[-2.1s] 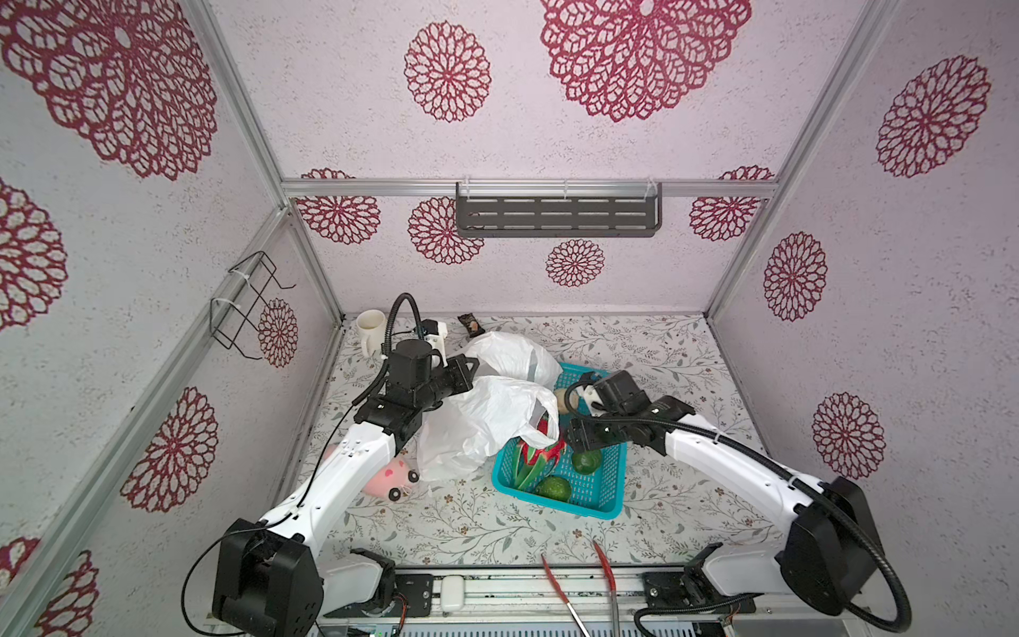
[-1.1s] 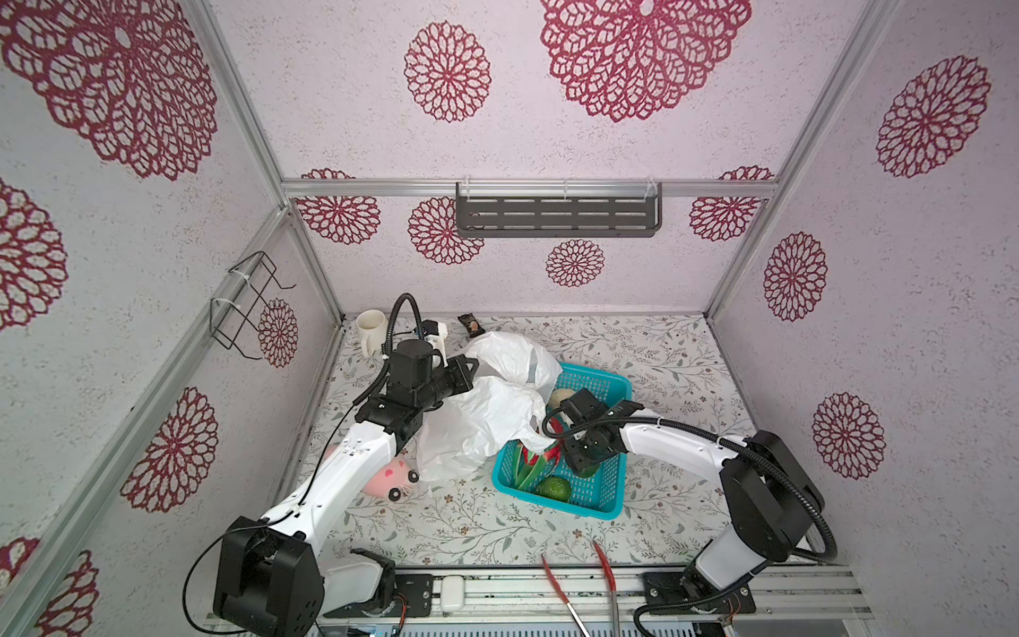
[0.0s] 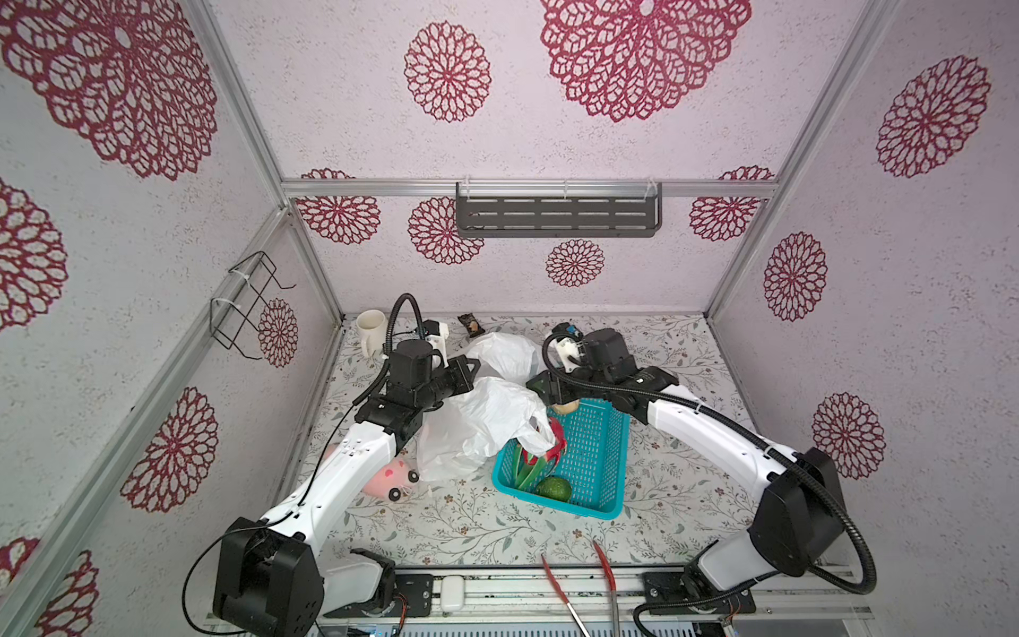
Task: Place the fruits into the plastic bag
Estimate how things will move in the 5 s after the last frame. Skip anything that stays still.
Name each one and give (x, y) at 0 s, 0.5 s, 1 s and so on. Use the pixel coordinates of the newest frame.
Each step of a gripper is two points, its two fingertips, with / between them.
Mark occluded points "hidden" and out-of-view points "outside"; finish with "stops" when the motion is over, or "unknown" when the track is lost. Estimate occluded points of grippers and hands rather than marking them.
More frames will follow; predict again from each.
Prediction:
beige pear: (565, 400) (565, 400) (565, 400) (565, 400) (565, 400) (565, 400) (565, 400) (565, 403) (568, 369) (517, 380) (498, 379)
robot's right gripper: (527, 386)/(546, 380) (479, 389)/(496, 383) (480, 394)/(505, 387) (502, 373)/(525, 364) (568, 365)/(596, 375) (558, 387)/(585, 401) (555, 391)/(577, 402) (560, 394)/(577, 402) (571, 362)/(589, 367) (517, 379)/(533, 376) (490, 383)/(507, 379)

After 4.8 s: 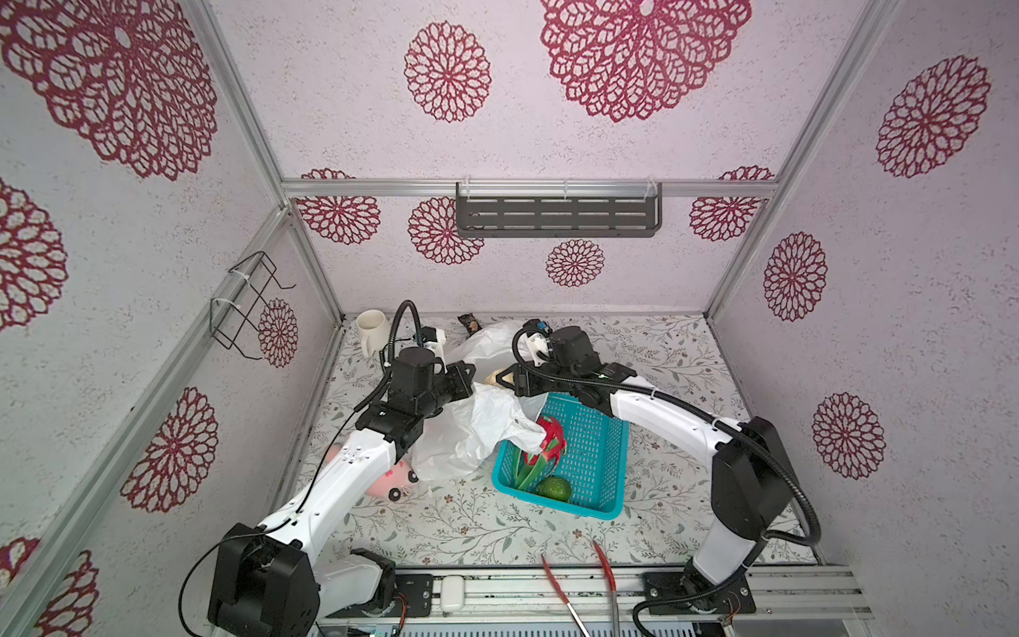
round green fruit: (554, 489) (554, 489) (554, 489) (554, 489) (554, 489) (554, 489) (555, 488) (557, 479) (572, 456) (569, 414) (518, 385)
robot's right gripper: (497, 379)/(513, 375) (486, 387)/(511, 380) (504, 371)/(531, 361) (565, 395)/(599, 391) (536, 448)/(567, 434) (538, 449)/(570, 433) (549, 483)/(575, 465) (546, 484)/(564, 472) (561, 466)/(578, 457) (575, 404)/(592, 401) (504, 393)/(518, 387)

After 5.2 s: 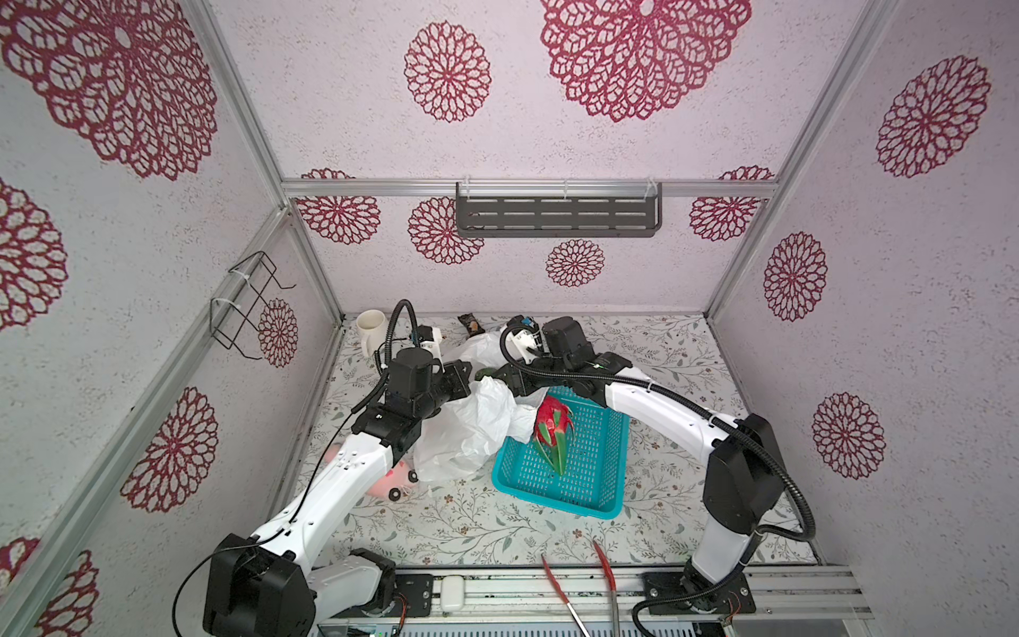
round green fruit: (490, 377) hidden (467, 376) (469, 376) (470, 376) (470, 376) (470, 376) (470, 376) (470, 376) (470, 379) hidden
red dragon fruit with green leaves: (553, 430) (553, 430) (553, 430) (553, 430) (553, 430) (551, 426) (556, 426) (568, 420) (568, 393) (509, 417) (509, 379)
robot's right gripper: (487, 382)/(500, 375) (478, 395)/(502, 387) (505, 390)/(530, 377) (570, 393)/(606, 390) (543, 419)/(574, 415) (531, 414)/(563, 411) (532, 411)/(562, 408) (566, 407)/(594, 411) (562, 383)/(589, 383) (501, 416)/(522, 400) (502, 373)/(525, 369)

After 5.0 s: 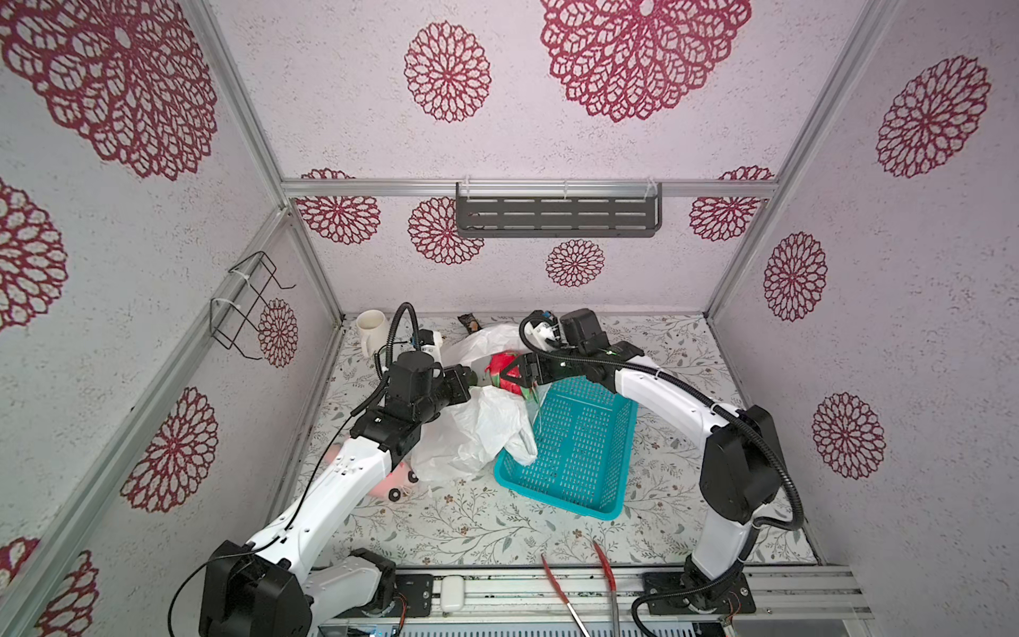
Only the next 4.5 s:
red dragon fruit with green leaves: (509, 379) (514, 357) (495, 361) (480, 375) stops
robot's left gripper: (469, 371)/(470, 371) (471, 376)/(471, 376) (468, 377)/(468, 376) (455, 373)/(456, 372) (453, 375)/(454, 375) (447, 380)/(465, 374) (391, 365)/(430, 350) (315, 437)/(351, 408) (334, 413)/(372, 394) (342, 418)/(380, 403)
robot's right gripper: (502, 373)/(525, 369) (510, 343)/(532, 345) (481, 353)/(502, 356) (480, 373)/(504, 377) (477, 363)/(503, 361) (546, 342)/(579, 343) (663, 382)/(709, 396) (670, 418)/(713, 428) (667, 403)/(709, 412) (660, 402)/(701, 408)

